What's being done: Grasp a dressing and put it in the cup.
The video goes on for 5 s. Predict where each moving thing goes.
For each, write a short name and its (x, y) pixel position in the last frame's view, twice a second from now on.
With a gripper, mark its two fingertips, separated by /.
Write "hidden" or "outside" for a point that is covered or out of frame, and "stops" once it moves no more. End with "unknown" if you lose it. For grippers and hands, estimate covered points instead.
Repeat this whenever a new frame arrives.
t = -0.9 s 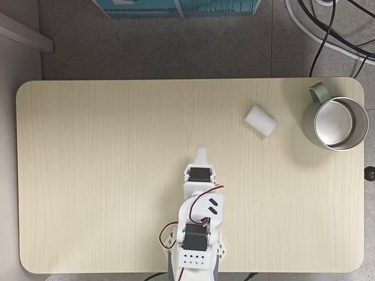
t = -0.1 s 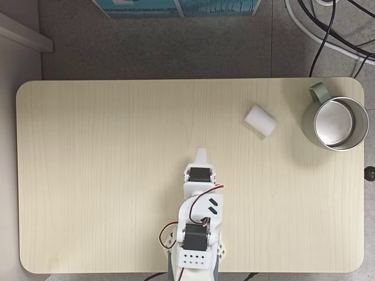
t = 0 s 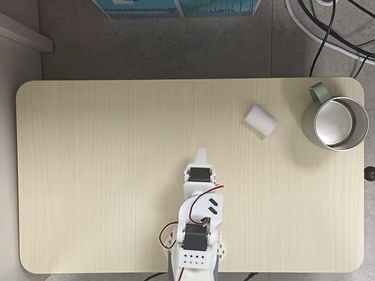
white gauze roll: (261, 121) (261, 121) (261, 121) (261, 121) (261, 121) (261, 121) (262, 121) (266, 125) (274, 130) (308, 132) (336, 124)
white robot gripper: (202, 148)/(202, 150) (202, 148)/(202, 150) (212, 141)/(210, 156) (234, 131)/(229, 148) (257, 121)/(249, 140) (265, 114)/(257, 134) (266, 112)/(259, 130) (270, 118)/(263, 133) (278, 124)/(271, 137) (313, 127)/(304, 139) (342, 119)/(331, 130)

